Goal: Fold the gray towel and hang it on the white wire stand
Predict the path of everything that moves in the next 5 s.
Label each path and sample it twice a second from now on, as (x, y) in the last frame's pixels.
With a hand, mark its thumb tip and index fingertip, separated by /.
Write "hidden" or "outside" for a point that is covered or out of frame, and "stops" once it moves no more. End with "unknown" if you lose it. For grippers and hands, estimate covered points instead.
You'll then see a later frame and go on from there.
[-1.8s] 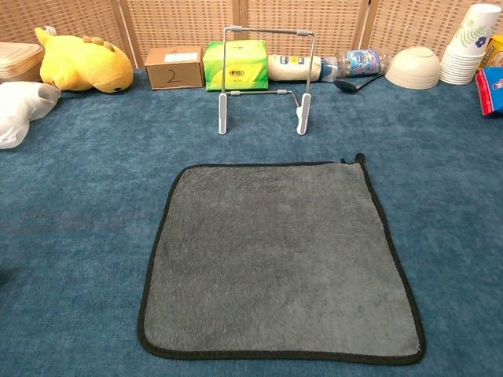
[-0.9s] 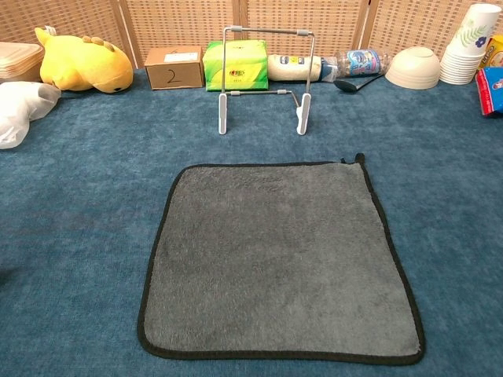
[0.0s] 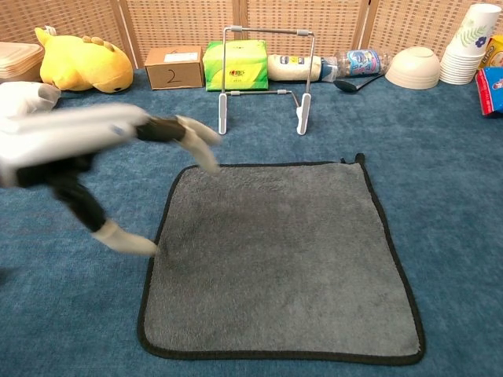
gray and blue towel: (278, 264) (278, 264) (278, 264) (278, 264) (278, 264) (279, 263) (280, 259) (281, 255) (281, 250) (281, 240) (277, 221)
left robot hand: (156, 251)/(215, 171) (237, 325)/(296, 249) (258, 347)/(321, 259) (274, 359)/(338, 265) (282, 359)/(344, 267) (287, 353)/(344, 262) (283, 328)/(327, 252) (281, 305)/(300, 261) (282, 286)/(283, 263) (282, 248)/(281, 240) (274, 200)/(276, 192)

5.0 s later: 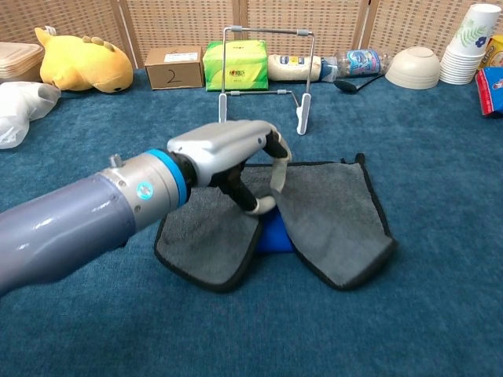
gray and blue towel: (277, 221) (276, 211) (275, 203) stops
left robot hand: (274, 200)/(276, 192) (276, 198)/(282, 185) (275, 196)/(288, 168) (267, 190)/(297, 115) (241, 197)/(277, 121) (193, 229)/(237, 157) (188, 244)/(231, 177) (209, 240)/(246, 181) (221, 226)/(243, 192) (210, 218)/(212, 211) (202, 192)/(202, 185)

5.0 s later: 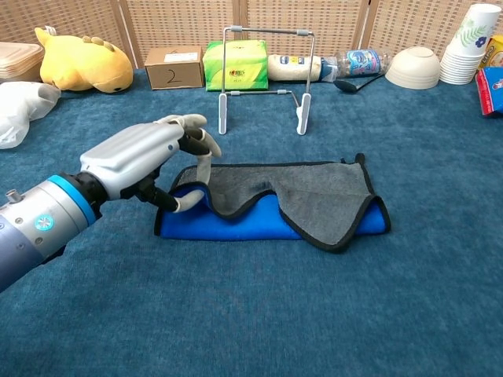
left robot hand: (202, 192)/(202, 185) (197, 181)/(196, 170) (191, 172)/(204, 138) (188, 179)/(203, 128) (191, 184)/(207, 125) (201, 185)/(211, 156) (197, 183)/(197, 171) (199, 177)/(194, 168) (202, 176)/(205, 154) (203, 175)/(214, 130) (176, 159)/(191, 103)

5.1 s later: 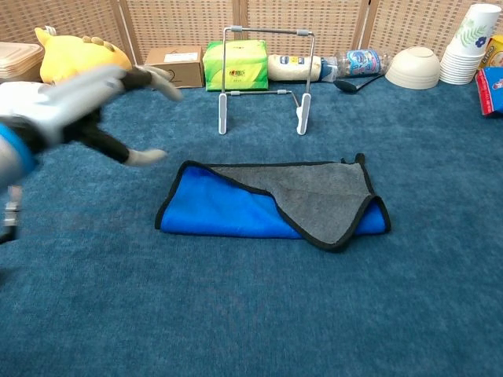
left robot hand: (165, 154)/(181, 99) (39, 145)/(55, 88) outside outside outside outside outside outside outside outside outside
right robot hand: outside (501, 161)/(494, 87) (424, 202)/(373, 130) (382, 220)/(328, 151) (366, 227)/(309, 162) (364, 230)/(304, 169) (340, 232)/(281, 176) (329, 224)/(290, 193) (333, 220)/(317, 213) (325, 216)/(318, 215) (321, 202)/(314, 202)

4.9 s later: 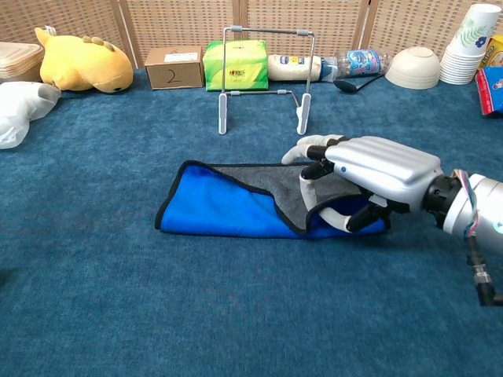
left robot hand: outside outside outside outside outside outside outside (0, 179)/(27, 104) (66, 185)/(101, 118) (160, 198)/(203, 133) (229, 208)/(271, 144)
right robot hand: (319, 210)/(312, 210) (330, 170)/(322, 170) (331, 159)/(324, 161) (338, 157)/(329, 157) (346, 158)/(328, 137) (344, 155)/(320, 116) (341, 153)/(318, 113) (386, 136)/(364, 91) (468, 121)/(442, 64) outside outside

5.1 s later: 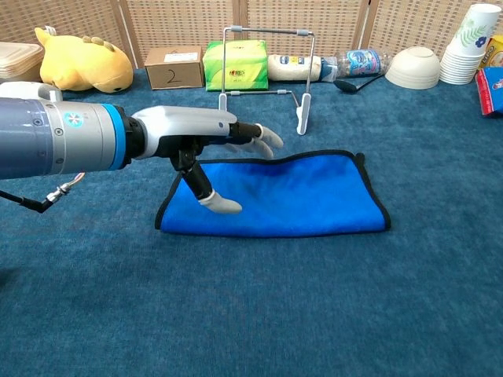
left robot hand: (240, 209)/(282, 146) (255, 212)/(288, 154) (252, 208)/(282, 152) (218, 184)/(254, 124) (154, 180)/(200, 124) (156, 193)/(197, 145) (160, 201)/(198, 158) (171, 197)/(210, 153) (169, 195)/(207, 152) (170, 198)/(209, 155) (178, 195)/(219, 150)

